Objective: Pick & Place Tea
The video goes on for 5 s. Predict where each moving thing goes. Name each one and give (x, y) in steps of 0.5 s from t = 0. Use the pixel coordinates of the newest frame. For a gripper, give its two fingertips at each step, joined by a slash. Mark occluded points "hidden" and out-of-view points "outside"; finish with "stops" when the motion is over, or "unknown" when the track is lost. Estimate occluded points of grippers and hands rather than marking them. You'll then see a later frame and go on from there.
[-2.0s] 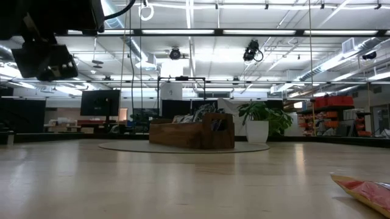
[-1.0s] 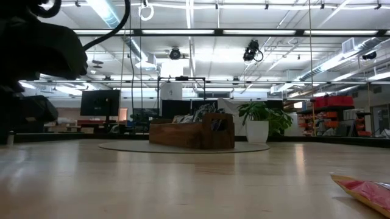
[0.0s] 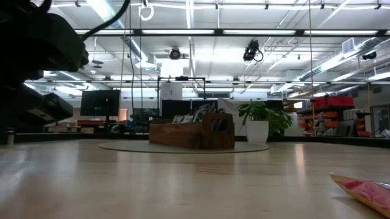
red and yellow tea packet: hidden hidden (37, 114) (107, 54) (144, 35) (158, 25) (161, 19) (165, 15) (175, 2) hidden hidden
robot's left gripper: outside (4, 151)/(4, 151) (65, 93)/(65, 93) (123, 39)/(123, 39) (151, 22)/(151, 22) (162, 10)/(162, 10) (165, 4)/(165, 4) (166, 4)/(166, 2) outside outside outside
robot's right gripper: outside outside outside outside/(183, 12) (176, 3)/(178, 20) (172, 10)/(176, 25) (171, 14)/(174, 28) (171, 19)/(171, 20) outside outside outside

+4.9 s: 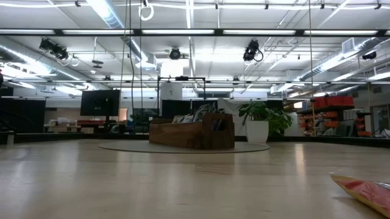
red and yellow tea packet: hidden hidden hidden hidden hidden hidden hidden hidden hidden (187, 0) (195, 4)

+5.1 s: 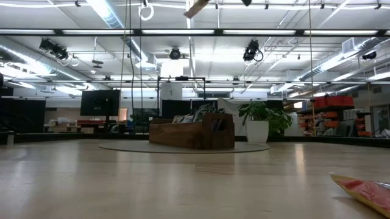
red and yellow tea packet: (197, 5) (182, 50) (176, 85) (174, 100) (174, 110) (173, 120) (172, 126) stops
robot's right gripper: outside (189, 40)/(189, 40) (180, 77)/(180, 77) (179, 95)/(179, 95) (180, 109)/(180, 109) (176, 110)/(176, 110) (172, 108)/(179, 111) (165, 62)/(171, 67) outside outside outside

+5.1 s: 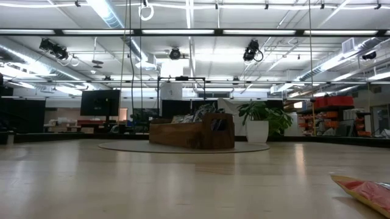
red and yellow tea packet: (379, 197) (379, 197) (379, 197) (379, 197) (379, 197) (379, 197) (377, 196) (366, 190) (359, 183) (352, 185) (344, 187)
robot's right gripper: outside (297, 8)/(298, 9) (379, 30)/(383, 59) outside/(382, 103) outside outside outside outside (367, 162)/(367, 162) (347, 130)/(341, 130) (384, 107)/(349, 117)

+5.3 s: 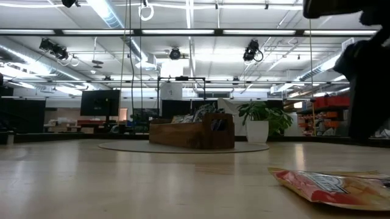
red and yellow tea packet: (340, 188) (336, 175) (332, 161) (306, 119) (244, 41) (218, 1) (216, 0) hidden hidden hidden hidden
robot's right gripper: outside/(353, 141) outside/(347, 184) (373, 210)/(364, 205) (330, 131)/(329, 131) (260, 52)/(260, 52) (225, 4)/(225, 4) (222, 2)/(222, 2) (214, 2)/(214, 2) outside outside outside

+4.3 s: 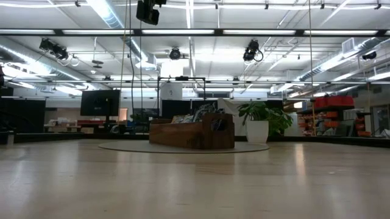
red and yellow tea packet: hidden hidden hidden hidden hidden hidden hidden (177, 27) (177, 61) (177, 96) (174, 117)
robot's right gripper: outside outside outside outside outside outside outside (181, 19)/(181, 19) (177, 75)/(177, 75) (178, 87)/(178, 87) (176, 109)/(176, 109)

